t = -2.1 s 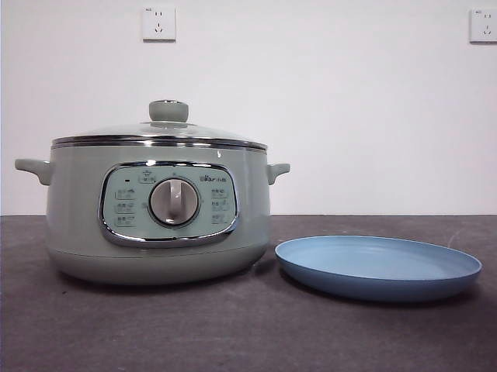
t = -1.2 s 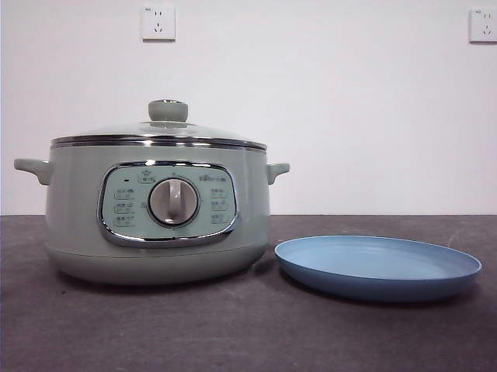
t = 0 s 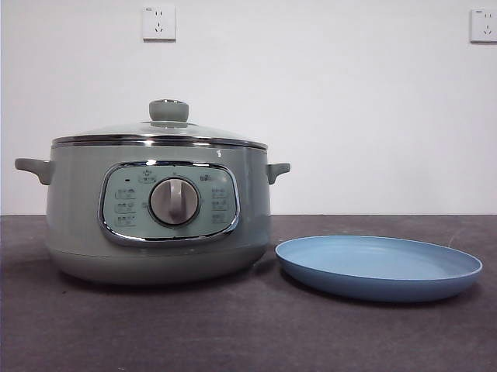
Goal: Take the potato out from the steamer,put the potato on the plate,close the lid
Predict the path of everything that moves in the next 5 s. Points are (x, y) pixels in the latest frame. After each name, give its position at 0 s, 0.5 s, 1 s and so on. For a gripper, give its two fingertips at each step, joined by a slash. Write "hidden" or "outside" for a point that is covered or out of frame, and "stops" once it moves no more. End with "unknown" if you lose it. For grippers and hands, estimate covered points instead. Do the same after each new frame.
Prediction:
glass lid with green knob: (160, 129) (160, 129) (160, 129) (160, 129) (160, 129) (160, 129) (160, 129) (162, 57) hidden hidden hidden
left gripper: outside outside outside (144, 80)/(193, 59) (144, 111)/(193, 96) (148, 120)/(189, 113) (151, 119)/(188, 115) outside outside outside outside

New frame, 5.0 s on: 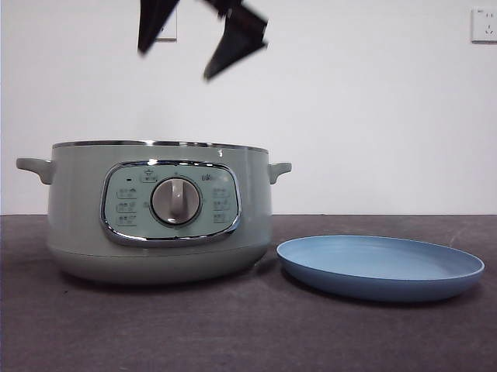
glass lid with green knob: hidden hidden hidden hidden (119, 0) (123, 0) (126, 0) (126, 0) (130, 0) (145, 6) (163, 45)
orange-brown potato: hidden hidden hidden (232, 87) hidden (380, 113) (388, 214) (400, 241) (403, 250) stops
right gripper: (142, 53)/(206, 79) (140, 157)/(200, 171) (148, 177)/(185, 177) (209, 82)/(242, 80) outside (352, 192)/(394, 188) (350, 205)/(401, 201) (347, 229)/(415, 227) (348, 156)/(422, 167) (356, 63)/(429, 83) outside

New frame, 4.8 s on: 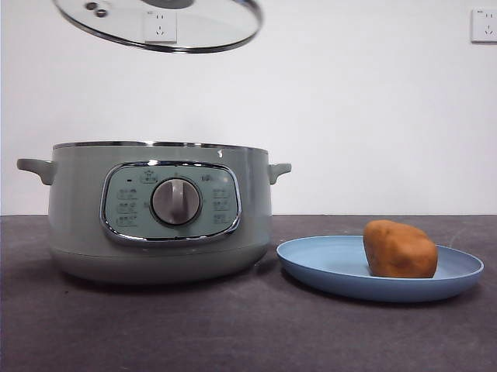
glass lid with green knob: (158, 15) (168, 81) (165, 122) (163, 130) stops
left gripper: outside (161, 61)/(196, 58) (158, 109)/(193, 106) (154, 122)/(192, 117) outside outside outside outside outside outside outside

